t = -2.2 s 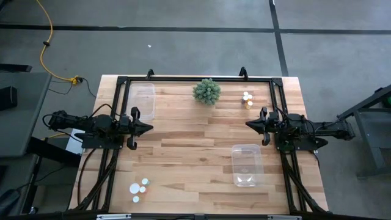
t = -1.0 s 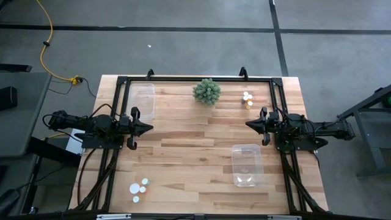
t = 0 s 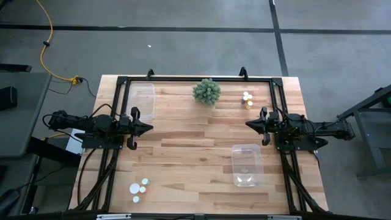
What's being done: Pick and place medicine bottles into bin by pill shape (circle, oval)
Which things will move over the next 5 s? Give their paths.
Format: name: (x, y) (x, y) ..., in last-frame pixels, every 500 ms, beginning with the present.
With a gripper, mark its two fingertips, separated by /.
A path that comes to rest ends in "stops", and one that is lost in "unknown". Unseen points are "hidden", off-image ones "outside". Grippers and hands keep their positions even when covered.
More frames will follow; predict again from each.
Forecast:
robot's left gripper: (153, 128)/(153, 128) (153, 128)/(153, 128) (141, 110)/(141, 110) (155, 113)/(155, 113) stops
robot's right gripper: (245, 124)/(245, 124) (245, 124)/(245, 124) (245, 124)/(245, 124) (245, 124)/(245, 124) (266, 99)/(266, 99) (247, 104)/(247, 104) (243, 104)/(243, 104) (248, 94)/(249, 93) (250, 101)/(259, 100) (248, 104)/(257, 102) (245, 105)/(254, 103)

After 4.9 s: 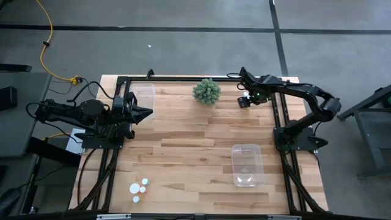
robot's right gripper: (246, 106)/(255, 104) (246, 104)/(253, 103) (248, 105)/(252, 104) (248, 100)/(252, 99) (243, 103)/(247, 101) (238, 125)/(241, 122) (242, 146)/(245, 142) (240, 156)/(243, 152) (237, 158)/(240, 154) (236, 158)/(239, 154) (235, 161)/(241, 155)

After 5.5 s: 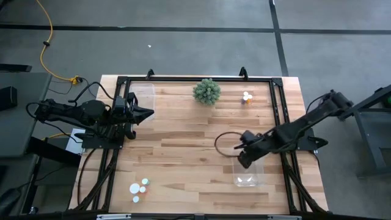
robot's left gripper: (154, 112)/(154, 112) (154, 112)/(154, 112) (154, 112)/(154, 112) (154, 112)/(154, 112) (155, 113)/(155, 114) (163, 131)/(161, 140) (154, 156)/(149, 166) (148, 170)/(144, 180) (145, 174)/(144, 184) (140, 178)/(145, 185) (140, 179)/(146, 186)
robot's right gripper: (237, 157)/(243, 150) (220, 120)/(225, 112) (223, 120)/(226, 114) (224, 120)/(224, 120) stops

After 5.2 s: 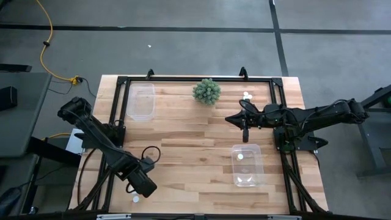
green pill bottle with white cap: hidden hidden hidden hidden hidden hidden (176, 143) (180, 143) (183, 141) (185, 138) (186, 137)
robot's left gripper: (141, 179)/(147, 185) (141, 178)/(147, 185) (143, 178)/(148, 184) (143, 180)/(146, 183) (146, 166)/(149, 170) (163, 151)/(163, 156) (174, 138)/(173, 143) (178, 140)/(177, 145) (180, 135)/(180, 139) (182, 133)/(182, 138) (183, 132)/(183, 137)
robot's right gripper: (225, 119)/(225, 119) (225, 120)/(225, 120) (225, 120)/(225, 120) (225, 120)/(225, 120) (225, 118)/(225, 118) (224, 115)/(224, 115) (222, 115)/(222, 115) (204, 142)/(204, 135) (187, 147)/(188, 136) (183, 141)/(185, 130) (183, 140)/(185, 132)

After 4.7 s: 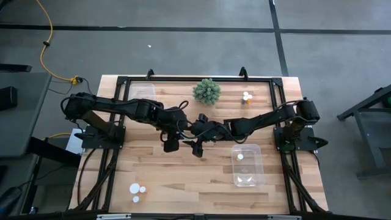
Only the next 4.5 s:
green pill bottle with white cap: (186, 137) (186, 136) (186, 136) (187, 135) (191, 135) (214, 131) (224, 130) (230, 138) (235, 148) (243, 159)
robot's left gripper: (183, 133)/(183, 138) (183, 132)/(183, 137) (183, 131)/(183, 136) (183, 132)/(183, 139) (178, 127)/(177, 137) (174, 114)/(174, 123) (183, 113)/(182, 121) (198, 129)/(197, 136) (199, 136)/(197, 142) (199, 136)/(197, 143)
robot's right gripper: (183, 141)/(185, 130) (183, 139)/(184, 133) (183, 139)/(184, 134) (183, 139)/(184, 135) (188, 137)/(189, 133) (216, 133)/(217, 129) (223, 132)/(224, 128) (223, 134)/(223, 131) (234, 151)/(234, 147) (243, 163)/(243, 160)

